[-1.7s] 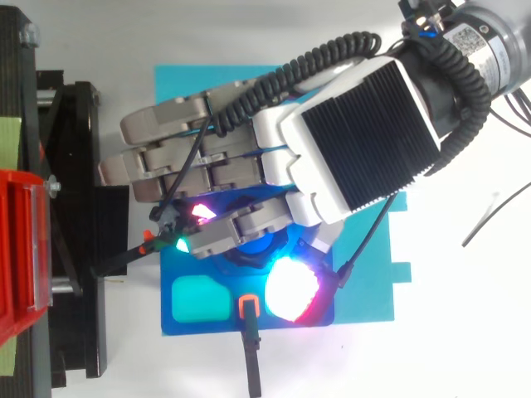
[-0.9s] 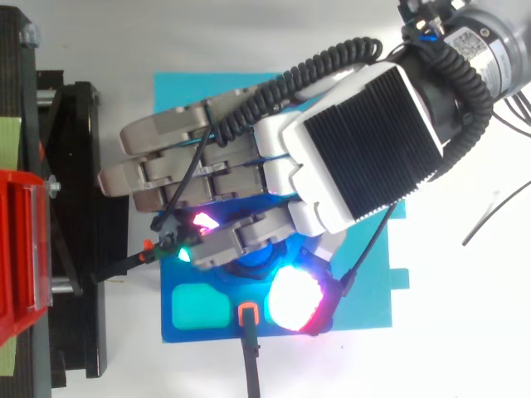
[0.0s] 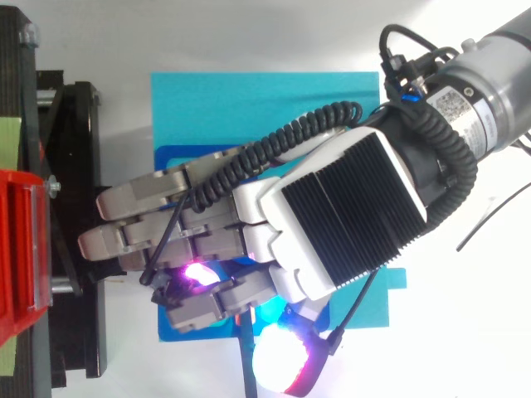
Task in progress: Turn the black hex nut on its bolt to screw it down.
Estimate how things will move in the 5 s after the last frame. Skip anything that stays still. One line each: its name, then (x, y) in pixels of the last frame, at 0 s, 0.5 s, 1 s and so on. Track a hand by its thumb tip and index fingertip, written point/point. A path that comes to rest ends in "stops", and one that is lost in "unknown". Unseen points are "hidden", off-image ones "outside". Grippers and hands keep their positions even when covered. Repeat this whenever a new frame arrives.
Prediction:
five-fingered robot hand: (270, 358)/(199, 287) (263, 345)/(198, 285) (256, 332)/(197, 283) (260, 322)/(198, 275) (265, 327)/(198, 276) (270, 341)/(197, 285) (275, 350)/(197, 289) (279, 338)/(202, 277) (272, 323)/(201, 269) (267, 308)/(200, 262) (267, 301)/(201, 260)

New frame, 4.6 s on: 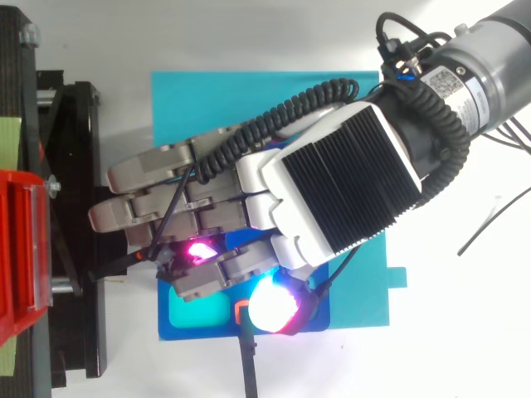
five-fingered robot hand: (266, 305)/(200, 261) (268, 300)/(201, 260) (269, 295)/(202, 258) (270, 309)/(200, 264) (271, 322)/(197, 271) (297, 337)/(218, 277) (372, 344)/(283, 276) outside (500, 265)/(425, 190) (506, 278)/(429, 207) (508, 280)/(428, 211)

